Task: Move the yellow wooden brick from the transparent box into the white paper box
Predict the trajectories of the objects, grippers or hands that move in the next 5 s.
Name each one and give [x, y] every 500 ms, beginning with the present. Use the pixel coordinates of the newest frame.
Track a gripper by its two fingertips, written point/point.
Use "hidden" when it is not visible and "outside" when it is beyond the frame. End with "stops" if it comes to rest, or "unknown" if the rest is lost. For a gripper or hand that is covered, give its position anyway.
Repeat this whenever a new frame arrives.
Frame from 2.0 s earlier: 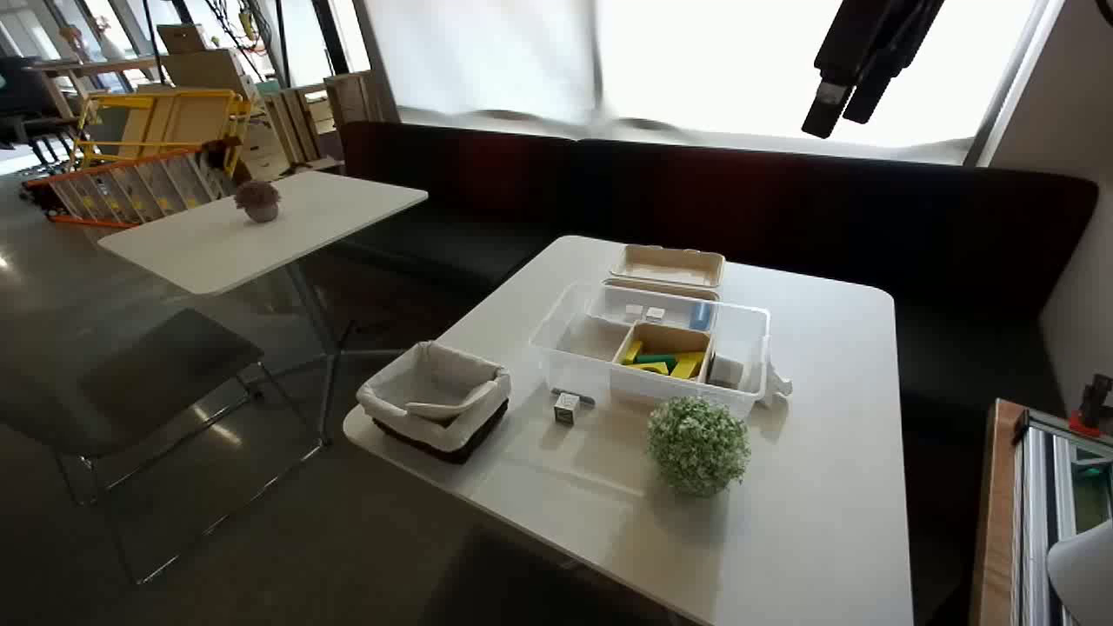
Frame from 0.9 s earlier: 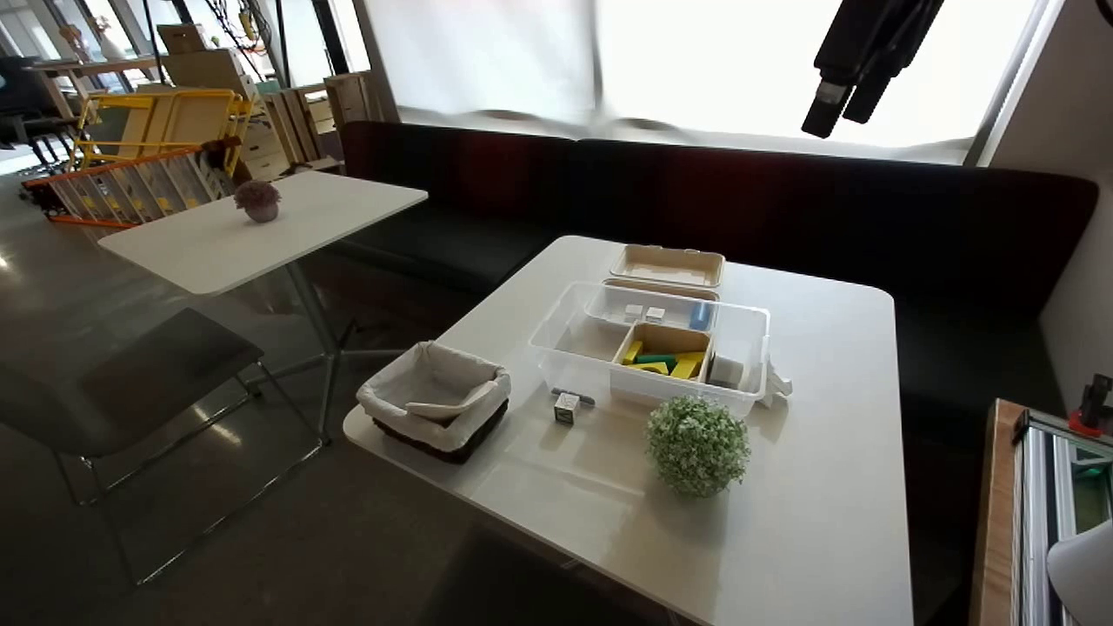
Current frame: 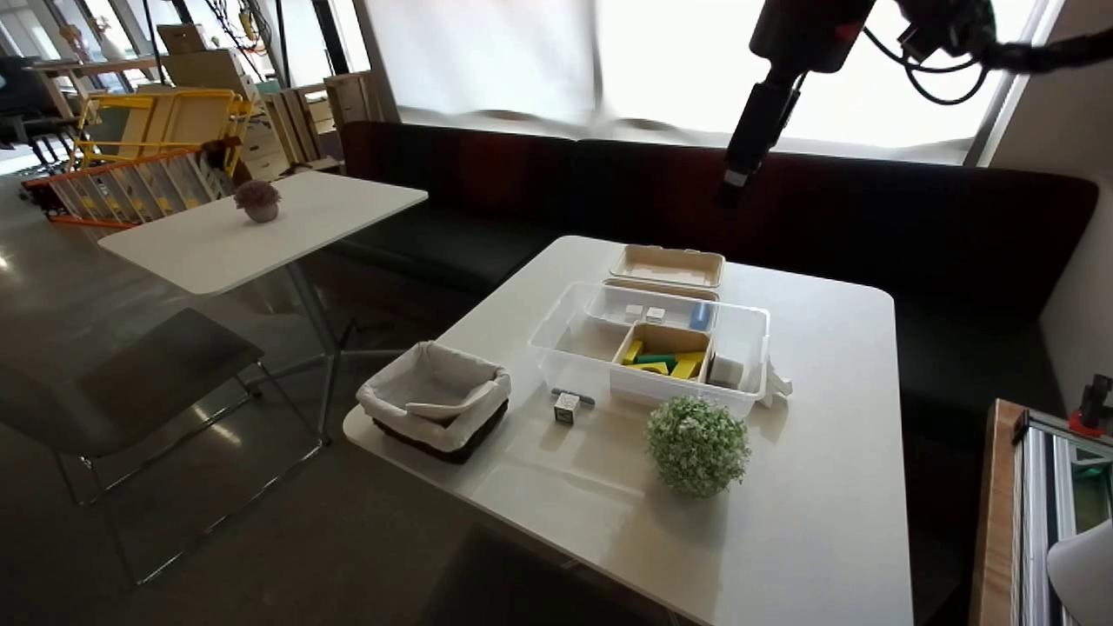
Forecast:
gripper: [743, 177]/[725, 207] [690, 241]/[680, 280] [685, 298]/[681, 340] [682, 293]/[678, 335] [682, 293]/[677, 335] [668, 299]/[663, 340] [659, 317]/[655, 354] [649, 343]/[648, 365] [641, 352]/[640, 369] stops

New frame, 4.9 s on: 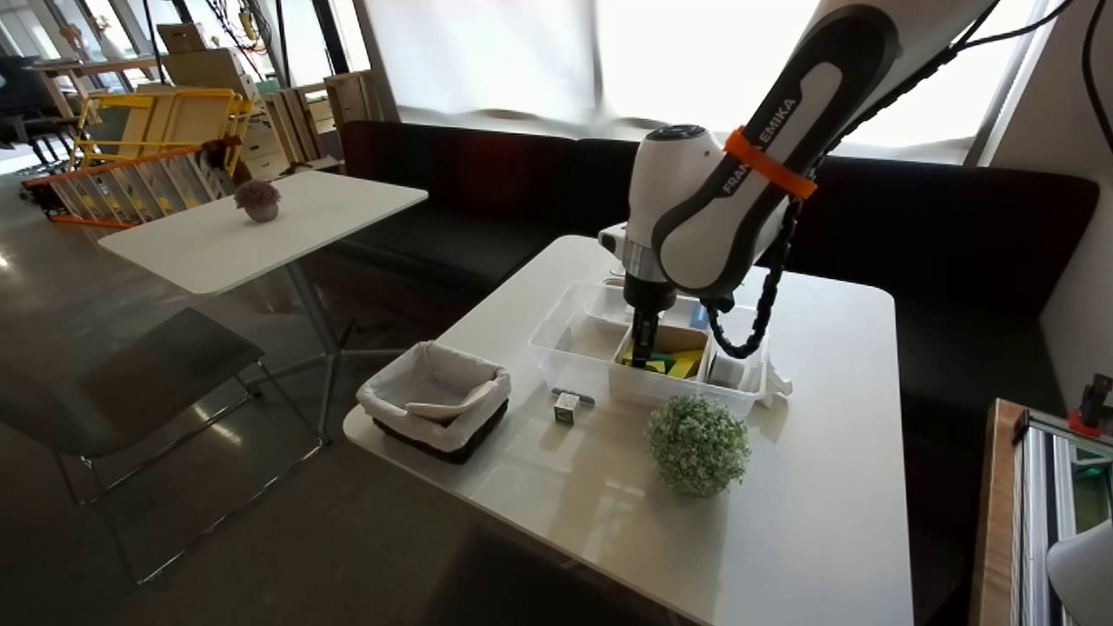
yellow wooden brick: [649, 369] [650, 369] [651, 369] [654, 360] [659, 333] [665, 306] [664, 286] [654, 275] [644, 265] [633, 266] [628, 283]
gripper: [637, 357]/[637, 366] [638, 358]/[638, 367] [641, 363]/[641, 375] [653, 373]/[653, 384] [652, 371]/[652, 378] [664, 321]/[661, 327] [673, 292]/[669, 297] [662, 261]/[658, 266] [653, 240]/[648, 245] [640, 266]/[635, 271] [639, 268]/[631, 277]

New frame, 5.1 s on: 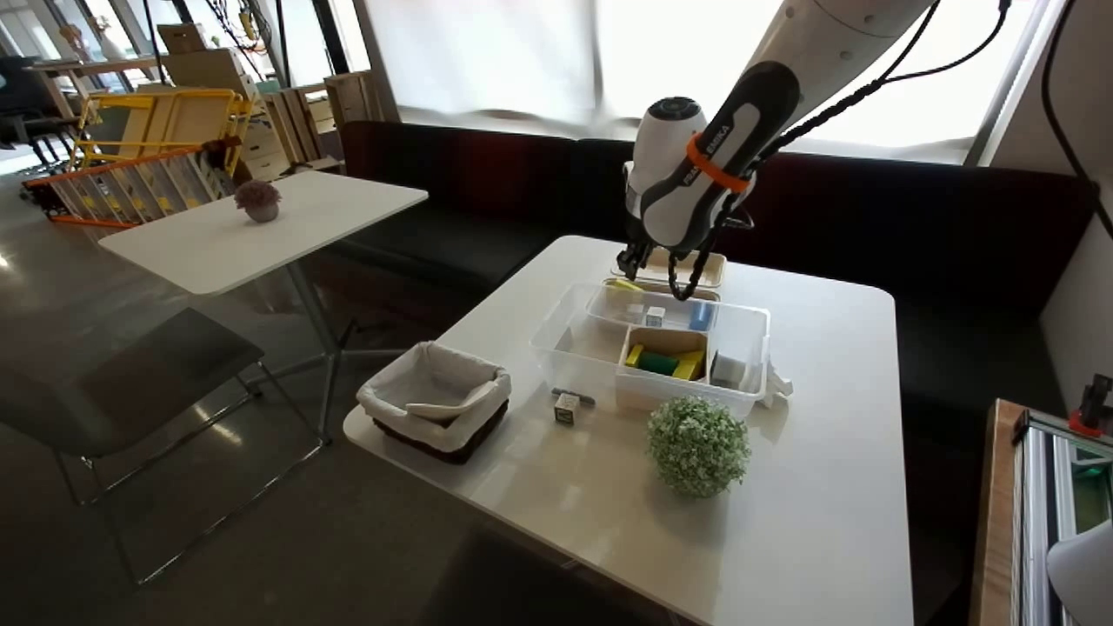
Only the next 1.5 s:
gripper: [639, 266]/[630, 277] [665, 217]/[643, 244] [714, 179]/[691, 211] [723, 174]/[700, 206]

